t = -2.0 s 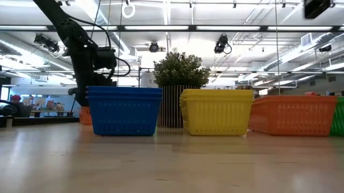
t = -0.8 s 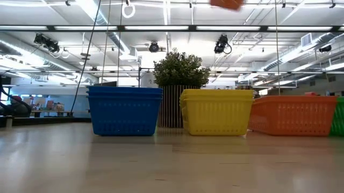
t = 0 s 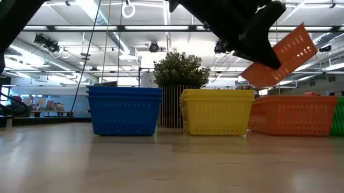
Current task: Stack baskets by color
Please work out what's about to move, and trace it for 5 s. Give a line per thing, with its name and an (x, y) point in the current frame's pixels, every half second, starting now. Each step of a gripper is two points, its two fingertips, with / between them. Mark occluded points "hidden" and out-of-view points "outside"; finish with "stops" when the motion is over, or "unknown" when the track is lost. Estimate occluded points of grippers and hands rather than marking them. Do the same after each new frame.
orange plastic basket: (279, 57) (291, 60) (278, 80) (282, 97) (282, 109) (282, 109) (282, 109) (283, 109) (290, 109) (297, 109) (298, 109)
stack of orange baskets: (292, 116) (292, 116) (288, 116) (281, 115) (281, 115) (281, 115) (281, 115) (283, 115) (289, 116) (296, 116) (298, 116)
robot's left gripper: (277, 63)/(277, 63) (286, 66)/(287, 66) (272, 88)/(272, 88) (272, 90)/(275, 90) (272, 53)/(275, 52) (160, 44)/(159, 45) (98, 9)/(98, 9) (128, 33)/(128, 33) (136, 41)/(137, 41) (134, 42)/(135, 42) (121, 92)/(121, 92)
robot's right gripper: outside outside outside outside outside outside (257, 75)/(257, 75) (271, 106)/(271, 106) (305, 105)/(305, 105) (309, 97)/(308, 97) (267, 104)/(267, 104)

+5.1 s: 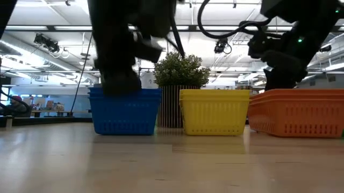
stack of blue baskets: (125, 110) (133, 111) (133, 111) (140, 111) (145, 111) stops
green plastic basket: hidden hidden hidden hidden hidden hidden hidden hidden hidden (118, 66) (123, 46)
robot's left gripper: (121, 101)/(121, 101) (135, 112)/(135, 112) (137, 72)/(137, 72) (161, 108)/(161, 108) (127, 49)/(127, 49) (121, 97)/(123, 97) (129, 101)/(125, 102) (141, 107)/(138, 109) (127, 113)/(127, 113) (106, 67)/(106, 67) (105, 32)/(105, 32)
robot's right gripper: (262, 106)/(262, 106) (241, 99)/(241, 99) (245, 85)/(245, 85) (264, 90)/(264, 90) (267, 62)/(267, 62) outside (269, 20)/(268, 20) (240, 49)/(240, 49) (236, 62)/(236, 62) (232, 70)/(232, 70) (214, 18)/(211, 16)

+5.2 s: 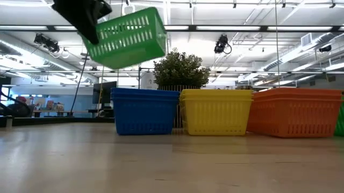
orange plastic basket: (295, 108) (295, 108) (295, 108) (295, 108) (295, 108) (295, 108) (295, 108) (295, 108) (293, 108) (289, 107) (285, 107)
stack of orange baskets: (294, 115) (294, 115) (294, 115) (294, 115) (294, 115) (294, 115) (294, 115) (294, 115) (292, 115) (289, 115) (285, 114)
stack of blue baskets: (145, 111) (145, 111) (145, 111) (145, 111) (145, 111) (145, 111) (145, 111) (146, 111) (146, 111) (142, 111) (138, 111)
green plastic basket: (125, 39) (142, 39) (165, 37) (297, 15) (332, 50) (338, 79) (343, 108) (343, 108) (343, 108) (341, 108) (339, 108)
robot's left gripper: (99, 43)/(99, 43) (107, 51)/(107, 51) (120, 49)/(116, 50) (102, 50)/(99, 54) (108, 45)/(107, 48) (113, 43)/(112, 46) (79, 55)/(78, 56) (99, 107)/(99, 107) (132, 106)/(132, 106) (123, 102)/(123, 102) (95, 84)/(95, 84)
robot's right gripper: outside (174, 15)/(160, 11) (183, 42)/(182, 42) outside outside outside outside (325, 91)/(325, 91) (317, 119)/(317, 119) (301, 107)/(301, 107) (337, 72)/(337, 72)

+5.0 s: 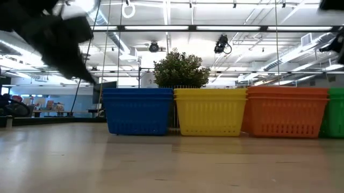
robot's left gripper: (95, 84)/(95, 84) (117, 45)/(117, 45) (122, 45)/(122, 45) (97, 39)/(97, 39) (85, 53)/(85, 53) (83, 42)/(82, 42) stops
robot's right gripper: (337, 72)/(337, 72) (290, 39)/(290, 39) (279, 27)/(279, 27) (281, 33)/(281, 33) (276, 29)/(276, 29) (275, 28)/(274, 29) (263, 47)/(263, 48) (266, 56)/(266, 57) (266, 56)/(265, 57) (267, 46)/(267, 46) (267, 46)/(267, 47)

